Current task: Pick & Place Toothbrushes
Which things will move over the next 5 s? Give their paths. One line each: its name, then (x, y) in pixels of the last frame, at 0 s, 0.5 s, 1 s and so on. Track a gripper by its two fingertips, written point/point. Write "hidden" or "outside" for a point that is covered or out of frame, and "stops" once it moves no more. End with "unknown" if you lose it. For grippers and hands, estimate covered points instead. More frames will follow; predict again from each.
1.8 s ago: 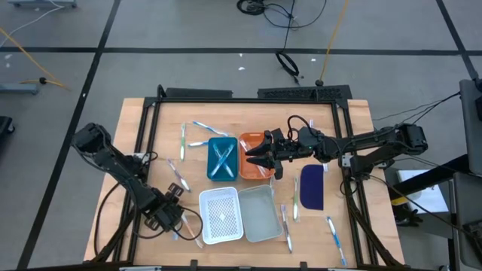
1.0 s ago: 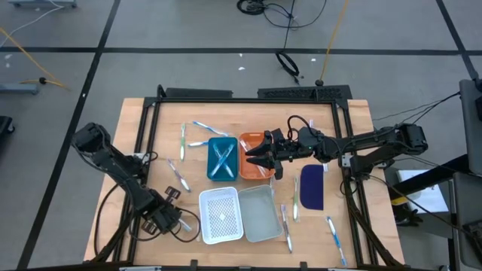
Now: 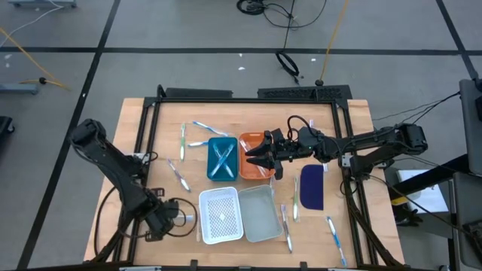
blue and white toothbrush: (172, 218) (178, 202) (189, 183) (188, 168) (191, 159) (209, 157) (227, 155) (223, 152) (224, 154) stops
robot's left gripper: (160, 218)/(160, 219) (169, 210)/(170, 210) (188, 192)/(188, 193) (192, 178)/(192, 179) (194, 169)/(194, 169) (212, 168)/(212, 168) (228, 164)/(228, 164) (222, 159)/(223, 159) (220, 160)/(220, 160) stops
robot's right gripper: (247, 160)/(245, 154) (247, 160)/(245, 154) (247, 160)/(245, 154) (247, 160)/(245, 154) (247, 160)/(245, 154) (257, 153)/(256, 147) (280, 150)/(279, 144) stops

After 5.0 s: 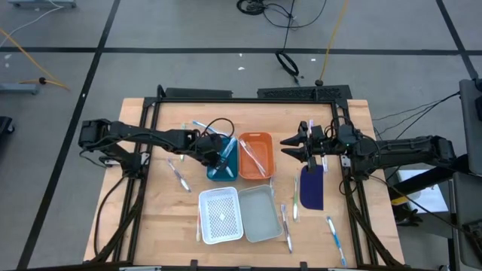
robot's left gripper: (220, 163)/(221, 164) (218, 162)/(221, 164) (223, 160)/(228, 162) (226, 153)/(230, 157) (231, 158)/(235, 162) (225, 155)/(230, 159) (221, 146)/(226, 149) (186, 141)/(193, 143) (171, 150)/(179, 151) (172, 148)/(180, 149) (179, 131)/(186, 131)

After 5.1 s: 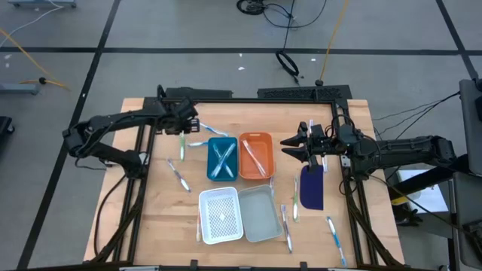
green and white toothbrush: (182, 142) (182, 142) (182, 142) (182, 142) (182, 142) (180, 144) (179, 145) (182, 140) (196, 138) (213, 141) (214, 150)
robot's left gripper: (178, 130)/(185, 130) (181, 129)/(187, 129) (180, 133)/(187, 133) (179, 135)/(185, 135) (179, 138)/(185, 139) (182, 140)/(183, 140) (181, 138)/(181, 138) (182, 134)/(182, 134) (202, 130)/(202, 130) (218, 135)/(218, 135) (216, 147)/(216, 147)

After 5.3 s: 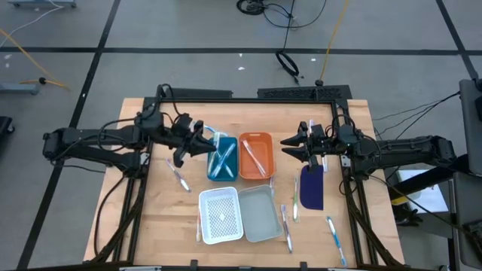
green and white toothbrush: (213, 153) (215, 153) (217, 168) (218, 193) (219, 207) (220, 207) (220, 211) (220, 214) stops
robot's left gripper: (217, 148)/(216, 148) (220, 142)/(220, 142) (219, 156)/(219, 156) (222, 192)/(222, 192) (220, 201)/(220, 201) (224, 202)/(224, 202) (223, 203)/(223, 203) (224, 205)/(224, 205) (221, 205)/(226, 208) (221, 199)/(229, 203) (215, 200)/(223, 201)
robot's right gripper: (282, 149)/(281, 143) (282, 148)/(281, 143) (282, 149)/(280, 143) (281, 149)/(280, 143) (280, 151)/(279, 146) (280, 151)/(279, 146) (280, 151)/(279, 146) (281, 152)/(279, 146) (281, 152)/(280, 147) (283, 160)/(280, 154) (283, 161)/(281, 155)

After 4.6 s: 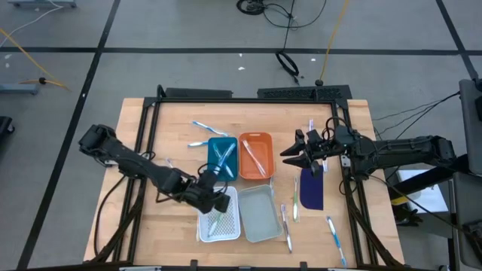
robot's left gripper: (221, 197)/(229, 201) (213, 202)/(221, 204) (201, 190)/(209, 194) (193, 170)/(199, 178) (188, 161)/(192, 169) (186, 154)/(188, 162) (181, 149)/(182, 157) stops
robot's right gripper: (283, 161)/(281, 155) (283, 161)/(281, 155) (285, 165)/(282, 160) (285, 170)/(282, 164) (283, 172)/(282, 165) (286, 182)/(288, 177) (294, 193)/(296, 191) (297, 193)/(304, 188) (297, 192)/(305, 188) (295, 187)/(303, 184) (291, 188)/(299, 186)

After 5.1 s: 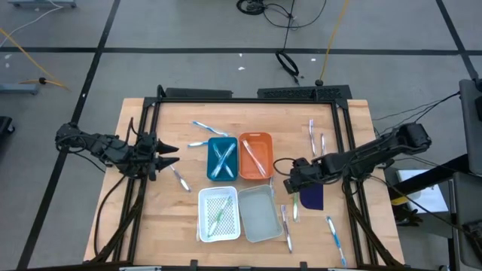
green and white toothbrush: (295, 199) (295, 199) (296, 196) (291, 192) (286, 177) (281, 166) (287, 172) (299, 181) (283, 173) (269, 167) (261, 165)
robot's left gripper: (180, 150)/(180, 159) (180, 150)/(180, 159) (180, 149)/(180, 158) (180, 149)/(180, 158) (180, 150)/(180, 159) (180, 150)/(180, 159) (180, 150)/(180, 159) (180, 150)/(180, 159) (180, 150)/(180, 159) (190, 153)/(191, 162) (212, 164)/(211, 173)
robot's right gripper: (291, 189)/(299, 186) (291, 189)/(299, 186) (293, 186)/(294, 185) (287, 181)/(287, 181) (284, 166)/(284, 166) (278, 155)/(278, 155) (278, 161)/(278, 161) (315, 181)/(315, 181) (297, 169)/(297, 169) (265, 158)/(265, 158) (259, 156)/(259, 156)

